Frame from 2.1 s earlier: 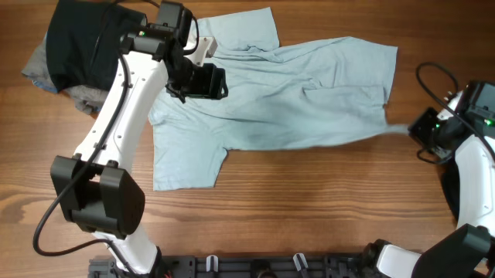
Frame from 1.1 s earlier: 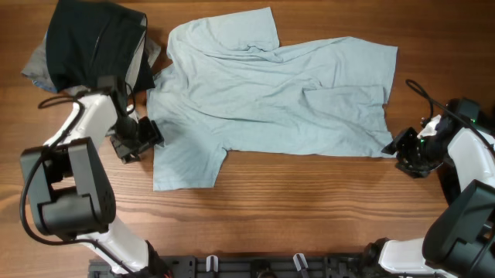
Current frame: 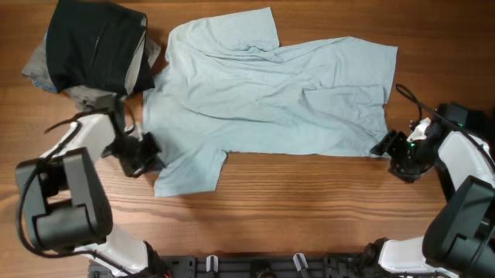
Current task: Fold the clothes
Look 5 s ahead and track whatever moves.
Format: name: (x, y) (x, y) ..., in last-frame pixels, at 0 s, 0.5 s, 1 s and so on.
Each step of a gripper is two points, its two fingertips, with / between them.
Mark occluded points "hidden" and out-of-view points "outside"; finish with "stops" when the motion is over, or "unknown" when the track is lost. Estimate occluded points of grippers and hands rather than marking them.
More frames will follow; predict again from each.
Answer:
light blue t-shirt: (260, 100) (256, 105) (261, 107) (274, 110) (274, 109) (274, 109) (271, 110) (274, 105) (272, 110) (275, 114) (278, 117)
robot's left gripper: (164, 165)/(164, 165) (141, 163)/(141, 163) (141, 169)/(141, 169) (139, 172)/(153, 160) (182, 194)/(200, 183) (191, 192)/(206, 180) (197, 193)/(198, 193) (163, 170)/(164, 170) (163, 181)/(164, 181) (162, 179)/(162, 179) (184, 132)/(184, 132)
robot's right gripper: (372, 149)/(390, 167) (362, 151)/(377, 166) (389, 168)/(390, 168) (416, 166)/(416, 166) (411, 154)/(411, 154) (411, 152)/(411, 152) (411, 151)/(411, 152) (410, 154)/(410, 155) (414, 171)/(414, 171) (441, 156)/(441, 157) (434, 141)/(434, 141)

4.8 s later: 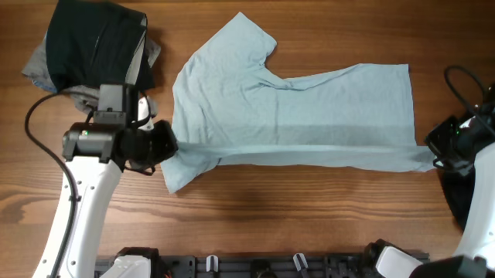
light blue t-shirt: (277, 117) (279, 118) (281, 119) (282, 119) (270, 122) (263, 123) (260, 124) stops
robot's left gripper: (174, 146)/(174, 146) (191, 120)/(191, 120) (181, 121)/(201, 116) (183, 153)/(199, 151) (159, 151)/(159, 151) (149, 150)/(149, 150) (143, 152)/(156, 146) (167, 129)/(181, 125) (166, 140)/(180, 136) (176, 127)/(177, 127) (161, 121)/(161, 121)
robot's right gripper: (436, 147)/(436, 148) (432, 137)/(433, 137) (422, 119)/(445, 145) (408, 133)/(431, 158) (405, 137)/(428, 161) (392, 144)/(412, 163) (392, 141)/(412, 161) (392, 141)/(412, 161) (392, 141)/(411, 161) (392, 142)/(411, 161) (389, 144)/(410, 165)

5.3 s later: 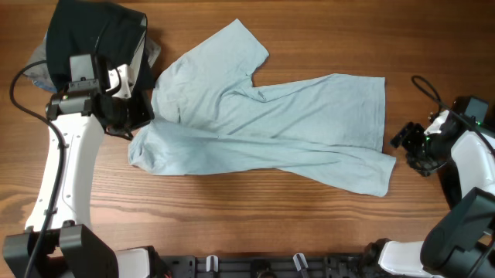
robot's left gripper: (151, 114)/(151, 114) (151, 112)/(151, 112) (150, 112)/(150, 112) (122, 135)/(122, 135) (99, 165)/(99, 165) (100, 167)/(100, 167) (112, 149)/(112, 149) (114, 144)/(117, 143) (116, 150)/(134, 139) (155, 158)/(166, 154) (152, 162)/(157, 160)
robot's right gripper: (390, 140)/(408, 158) (383, 140)/(401, 154) (389, 153)/(390, 154) (408, 138)/(408, 139) (400, 155)/(400, 155) (402, 154)/(402, 154) (380, 137)/(380, 137) (384, 132)/(384, 132) (376, 125)/(394, 137) (369, 127)/(388, 139) (369, 126)/(388, 139)

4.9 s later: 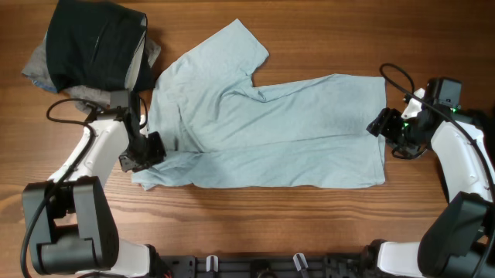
light blue t-shirt: (255, 128) (255, 128) (255, 128) (255, 128) (255, 128) (255, 128) (255, 128) (252, 129) (250, 130) (272, 135) (274, 136)
robot's left gripper: (151, 164)/(160, 160) (156, 168)/(156, 168) (163, 145)/(163, 145) (172, 119)/(173, 119) (182, 109)/(182, 109) (142, 151)/(163, 142) (144, 167)/(152, 163) (127, 161)/(127, 161) (113, 148)/(118, 144) (132, 151)/(147, 141) (143, 154)/(158, 147)
robot's right gripper: (369, 126)/(388, 139) (369, 126)/(388, 139) (369, 126)/(388, 139) (368, 126)/(389, 140) (368, 126)/(389, 140) (367, 128)/(388, 142) (366, 131)/(388, 146) (374, 137)/(397, 155) (360, 169)/(368, 175) (399, 167)/(407, 178) (396, 134)/(412, 151)

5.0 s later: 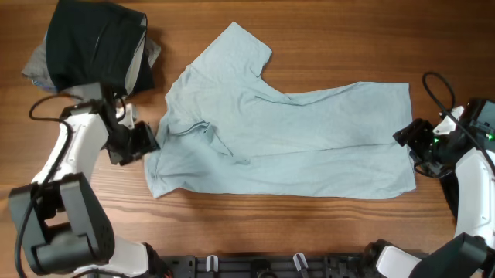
robot's left gripper: (143, 154)/(158, 147) (145, 150)/(145, 150) (132, 141)/(132, 140) (127, 142)/(128, 142) (133, 99)/(150, 94) (199, 57)/(219, 59) (210, 56)/(215, 57) (210, 43)/(210, 43) (203, 41)/(224, 44) (219, 56)/(219, 56) (199, 48)/(199, 48)
robot's right gripper: (396, 134)/(412, 151) (396, 133)/(412, 150) (385, 165)/(400, 183) (405, 177)/(412, 186) (421, 123)/(435, 139) (402, 105)/(417, 118) (399, 106)/(415, 119) (409, 96)/(422, 103) (395, 111)/(413, 123) (392, 113)/(409, 126) (398, 102)/(419, 115)

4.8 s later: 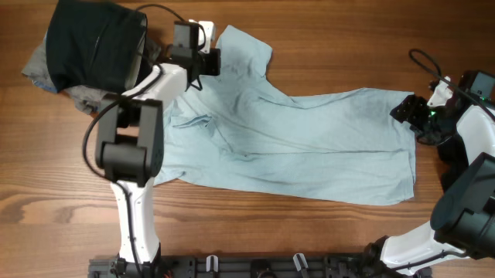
light blue t-shirt: (275, 139) (278, 139) (281, 140) (282, 140) (282, 140) (282, 140) (281, 137) (281, 140) (279, 148) (278, 152) (278, 152)
robot's left gripper: (216, 55)/(216, 55) (194, 83)/(194, 83) (182, 102)/(192, 101) (179, 90)/(197, 89) (185, 67)/(206, 67) (211, 71)/(220, 72) (211, 66)/(211, 66) (195, 72)/(195, 72) (171, 113)/(171, 113) (191, 89)/(206, 90) (216, 109)/(216, 109)
robot's right gripper: (393, 111)/(412, 124) (406, 96)/(429, 110) (404, 95)/(423, 106) (405, 95)/(406, 95) (414, 92)/(414, 92) (413, 95)/(413, 95) (417, 89)/(417, 89) (415, 99)/(415, 99) (420, 142)/(420, 142) (422, 141)/(423, 141) (423, 140)/(424, 140)

